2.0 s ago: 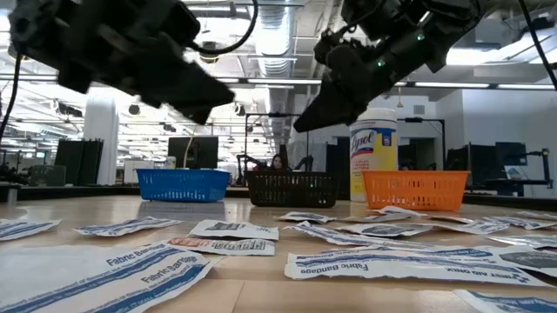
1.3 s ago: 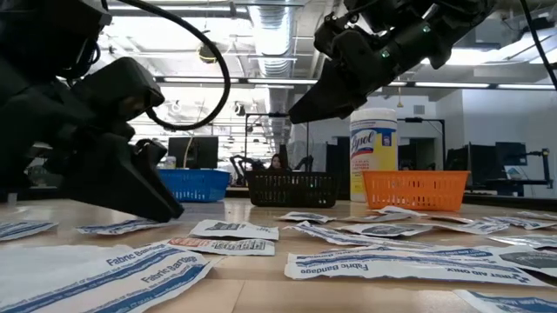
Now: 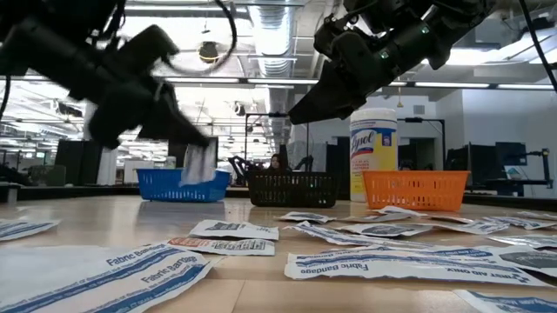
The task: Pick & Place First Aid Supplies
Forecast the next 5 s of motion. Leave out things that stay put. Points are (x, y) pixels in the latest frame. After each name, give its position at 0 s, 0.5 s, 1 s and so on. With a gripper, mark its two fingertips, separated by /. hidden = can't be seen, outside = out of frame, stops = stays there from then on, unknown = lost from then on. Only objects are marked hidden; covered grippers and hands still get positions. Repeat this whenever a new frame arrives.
blue and white bandage packet: (199, 163) (194, 169) (188, 176) hidden hidden hidden hidden hidden hidden hidden hidden
blue and white bandage packet: (19, 229) (19, 229) (19, 229) (19, 229) (19, 229) (19, 229) (59, 222) (108, 215) (176, 153) (191, 151) (184, 169)
robot's left gripper: (208, 140)/(208, 140) (199, 127)/(199, 127) (193, 149)/(193, 150) (191, 163)/(192, 165) (221, 105)/(219, 101) (133, 129)/(111, 115) (42, 231)/(5, 234) (116, 213)/(115, 213) (204, 109)/(204, 110) (194, 144)/(194, 144) (186, 171)/(186, 171)

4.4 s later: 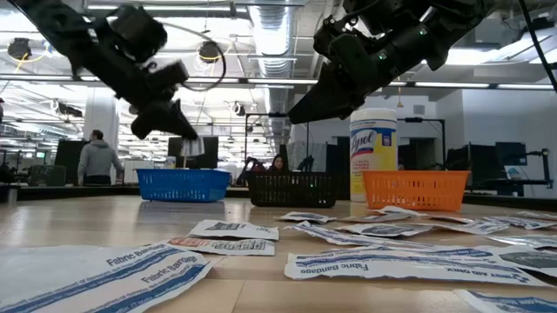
blue and white bandage packet: (192, 146) (184, 169) hidden hidden hidden hidden hidden hidden hidden hidden hidden
robot's left gripper: (196, 138)/(196, 138) (186, 165)/(186, 165) (198, 171)/(198, 173) (228, 148)/(228, 148) (224, 127)/(217, 123) (219, 126)/(212, 122) stops
robot's right gripper: (289, 116)/(291, 120) (289, 116)/(291, 120) (290, 117)/(291, 121) (290, 117)/(291, 121) (296, 119)/(293, 126) (302, 210)/(294, 209) (302, 219)/(298, 218) (302, 219)/(302, 219) (300, 208)/(300, 208) (301, 208)/(301, 208) (299, 174)/(299, 174)

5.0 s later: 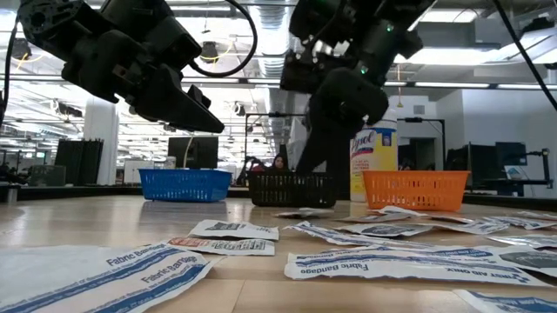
white square wipe packet: (304, 213) (303, 215) (303, 215) (301, 210) (302, 199) hidden hidden hidden hidden hidden hidden
robot's left gripper: (219, 127)/(211, 123) (219, 127)/(211, 123) (219, 126)/(212, 122) (219, 127)/(212, 122) (219, 127)/(212, 122) (219, 126)/(212, 122) (219, 126)/(212, 122) (219, 126)/(212, 122) (190, 115)/(178, 105) (172, 103)/(161, 94) (155, 112)/(144, 105)
robot's right gripper: (299, 174)/(299, 174) (306, 181)/(306, 182) (306, 202)/(305, 201) (307, 215)/(307, 214) (302, 196)/(302, 196) (301, 132)/(301, 132) (299, 149)/(299, 149) (285, 139)/(287, 141) (284, 126)/(282, 130) (217, 172)/(210, 178) (222, 220)/(214, 220)

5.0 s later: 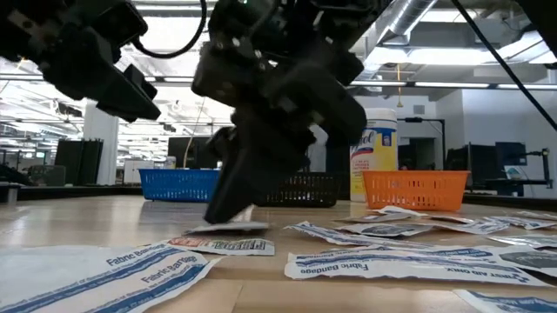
white square wipe packet: (231, 224) (237, 212) (259, 214) (264, 213) (270, 212) (283, 214) (285, 215) (285, 215) (286, 214) (288, 201) (312, 152)
robot's left gripper: (155, 112)/(144, 105) (159, 122)/(149, 116) stops
robot's right gripper: (222, 220)/(214, 220) (237, 217)/(234, 213) (253, 193)/(255, 193) (263, 209)/(267, 208) (272, 214)/(273, 213) (283, 202)/(283, 202) (288, 200)/(288, 199) (290, 206)/(292, 203) (293, 220)/(296, 218) (289, 194)/(289, 194) (315, 144)/(315, 144)

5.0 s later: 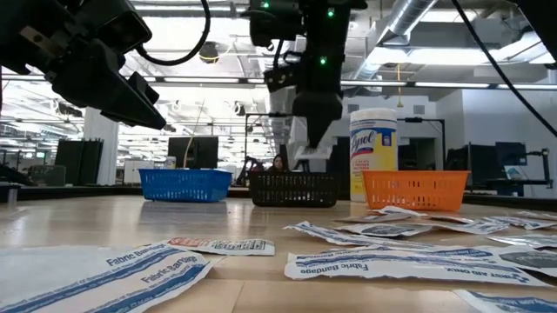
white square wipe packet: (312, 152) (302, 138) (271, 125) (262, 115) (259, 118) (256, 120) (253, 120) (251, 117) (254, 113) (250, 121) (248, 123)
robot's left gripper: (160, 121)/(150, 115) (193, 93)/(188, 86) (225, 112)/(227, 107) (239, 115)/(242, 109) (242, 125)/(245, 119) (244, 130)/(244, 129) (242, 132)/(242, 132) (238, 127)/(237, 127) (241, 122)/(241, 122) (240, 125)/(240, 125) (237, 132)/(237, 132)
robot's right gripper: (315, 144)/(315, 144) (309, 112)/(309, 112) (271, 114)/(271, 114) (266, 109)/(266, 109) (265, 109)/(265, 109) (257, 113)/(259, 112) (258, 115)/(265, 111) (249, 113)/(258, 117) (249, 110)/(250, 111) (251, 112)/(252, 113) (251, 114)/(252, 114)

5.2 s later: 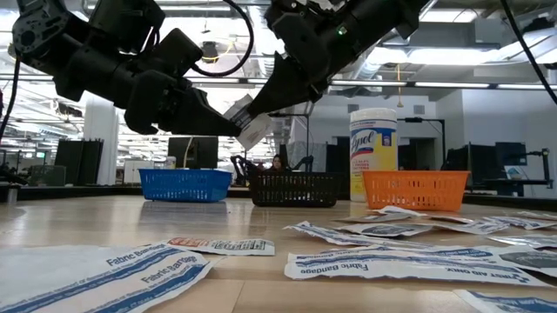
white square wipe packet: (248, 123) (250, 127) (278, 136) (296, 145) (283, 153) (285, 160) hidden hidden hidden hidden hidden
robot's right gripper: (252, 113)/(252, 113) (263, 122)/(263, 122) (287, 132)/(287, 132) (308, 145)/(308, 145) (292, 149)/(292, 149) (295, 159)/(297, 159) (313, 143)/(315, 145) (364, 109)/(359, 113) (406, 174)/(396, 173) (402, 219)/(392, 213) (394, 211)/(392, 210)

